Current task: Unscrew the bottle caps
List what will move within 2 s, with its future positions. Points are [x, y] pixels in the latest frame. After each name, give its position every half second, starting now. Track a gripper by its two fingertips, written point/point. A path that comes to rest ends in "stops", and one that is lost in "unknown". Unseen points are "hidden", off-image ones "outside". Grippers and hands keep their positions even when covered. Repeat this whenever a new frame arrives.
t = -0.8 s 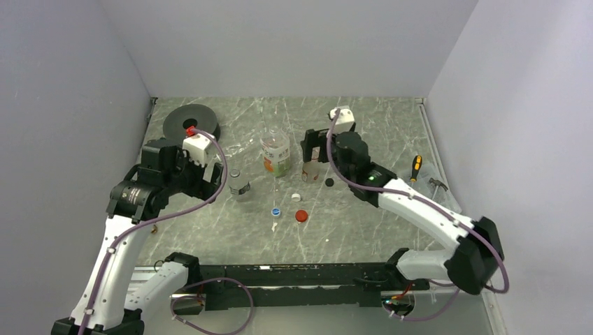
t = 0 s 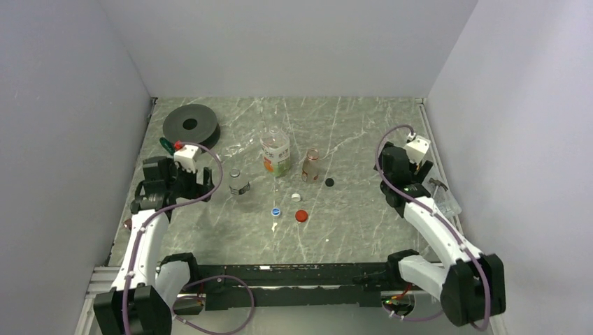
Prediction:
robot's left gripper: [189, 180]/[213, 187] [188, 178]/[211, 182] [191, 169]/[213, 173] [192, 166]/[214, 169] [196, 162]/[219, 166]

